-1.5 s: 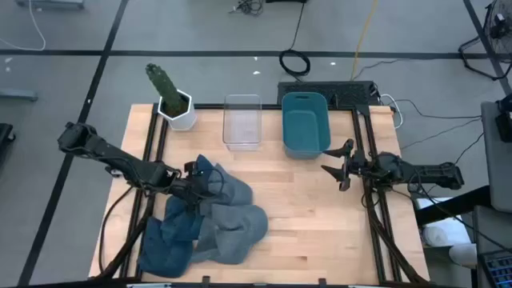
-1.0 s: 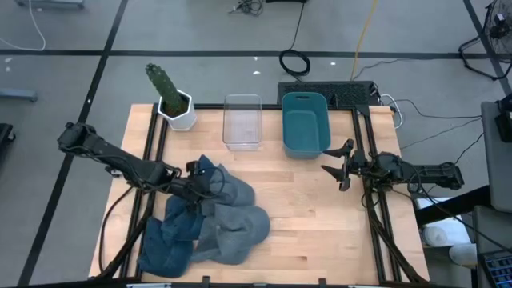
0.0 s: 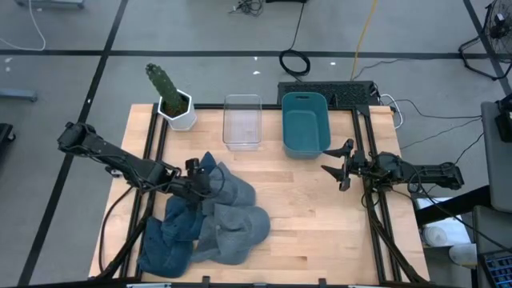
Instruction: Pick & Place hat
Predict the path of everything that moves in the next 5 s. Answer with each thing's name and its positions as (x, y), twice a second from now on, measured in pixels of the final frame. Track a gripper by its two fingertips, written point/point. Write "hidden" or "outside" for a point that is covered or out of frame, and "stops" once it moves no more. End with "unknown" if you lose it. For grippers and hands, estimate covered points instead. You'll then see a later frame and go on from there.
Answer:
gray baseball cap: (229, 188) (229, 188) (229, 188) (230, 188) (229, 186) (226, 181) (229, 180) (238, 185) (242, 190) (247, 198) (257, 194)
robot's left gripper: (211, 179)/(211, 192) (212, 185)/(212, 190) (212, 178)/(213, 189) (212, 179)/(213, 190) (212, 181)/(213, 188) (217, 182)/(217, 183) (220, 168)/(220, 169) (229, 171)/(228, 171) (235, 173)/(235, 174) (248, 182)/(247, 183) (261, 184)/(261, 184)
robot's right gripper: (321, 166)/(323, 153) (321, 166)/(323, 153) (321, 166)/(323, 153) (321, 166)/(323, 153) (321, 166)/(323, 153) (321, 166)/(323, 153) (321, 166)/(323, 153) (321, 166)/(323, 153) (322, 164)/(324, 151) (327, 154)/(328, 145) (321, 153)/(322, 145)

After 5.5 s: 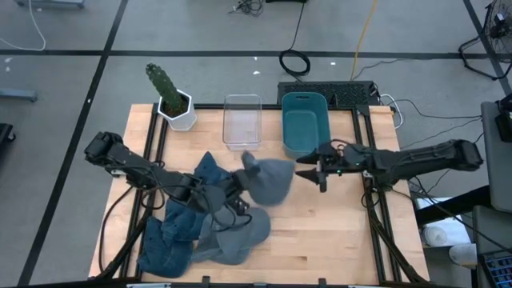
gray baseball cap: (268, 179) (264, 171) (264, 171) (266, 177) (268, 182) (266, 182) (264, 182) (264, 184) (266, 187) (266, 190) (278, 166)
robot's left gripper: (260, 167)/(259, 167) (259, 158)/(259, 158) (261, 174)/(261, 174) (261, 176)/(261, 176) (260, 177)/(260, 177) (260, 173)/(260, 173) (261, 177)/(261, 177) (262, 178)/(262, 178) (263, 178)/(263, 178) (267, 173)/(267, 178) (255, 164)/(261, 181)
robot's right gripper: (295, 172)/(296, 161) (288, 169)/(289, 158) (292, 151)/(295, 137) (273, 170)/(271, 151) (270, 173)/(269, 153) (273, 179)/(270, 158) (271, 182)/(267, 162) (271, 183)/(267, 166) (270, 179)/(269, 176) (276, 179)/(276, 179) (282, 171)/(282, 171)

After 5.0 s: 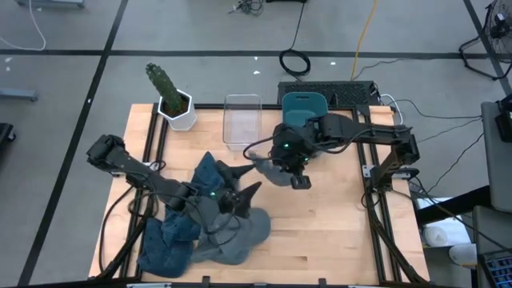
gray baseball cap: (278, 166) (288, 156) (301, 133) (309, 138) (320, 152) (318, 142) (309, 108) (306, 115) (304, 132) stops
robot's left gripper: (255, 164)/(261, 181) (229, 155)/(229, 179) (204, 151)/(199, 175) (191, 134)/(193, 154) stops
robot's right gripper: (282, 171)/(282, 171) (294, 144)/(294, 144) (308, 116)/(308, 116) (310, 119)/(310, 119) (325, 143)/(325, 143) (326, 131)/(326, 131) (315, 96)/(315, 96) (307, 132)/(307, 132) (308, 135)/(308, 135) (307, 132)/(307, 132) (307, 126)/(307, 126)

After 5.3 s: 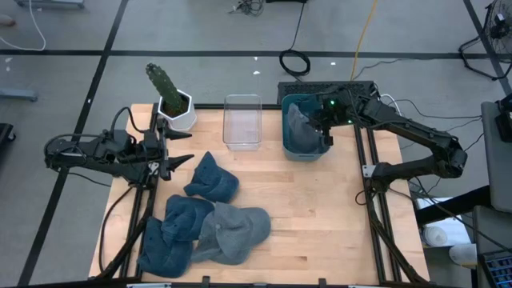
robot's right gripper: (306, 122)/(306, 122) (312, 139)/(312, 139) (311, 152)/(311, 152) (307, 136)/(307, 136) (305, 119)/(305, 119) (292, 119)/(292, 119) (298, 128)/(298, 128) (299, 119)/(299, 119) (303, 113)/(304, 112) (306, 107)/(313, 97) (308, 122)/(308, 121)

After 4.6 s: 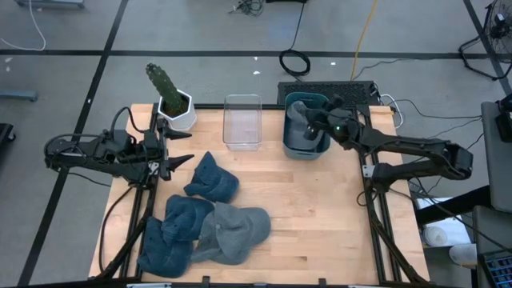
robot's right gripper: (304, 111)/(312, 101) (308, 120)/(308, 120) (305, 131)/(305, 131) (305, 125)/(305, 125) (302, 131)/(302, 131) (302, 135)/(302, 135) (308, 122)/(308, 122) (304, 141)/(304, 141) (306, 154)/(306, 154) (318, 153)/(318, 153) (321, 153)/(321, 153)

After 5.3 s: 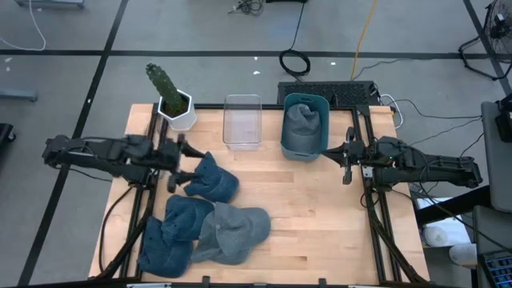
gray baseball cap: (234, 229) (234, 229) (234, 229) (236, 227) (237, 225) (238, 224) (238, 224) (239, 221) (238, 219) (242, 215) (250, 208)
robot's left gripper: (209, 158)/(206, 176) (229, 215)/(220, 234) (236, 235)/(226, 253) (226, 235)/(218, 251) (230, 226)/(224, 239) (234, 218)/(229, 233) (231, 219)/(227, 235) (231, 219)/(227, 229) (228, 224)/(228, 225) (244, 214)/(243, 214) (259, 194)/(258, 194)

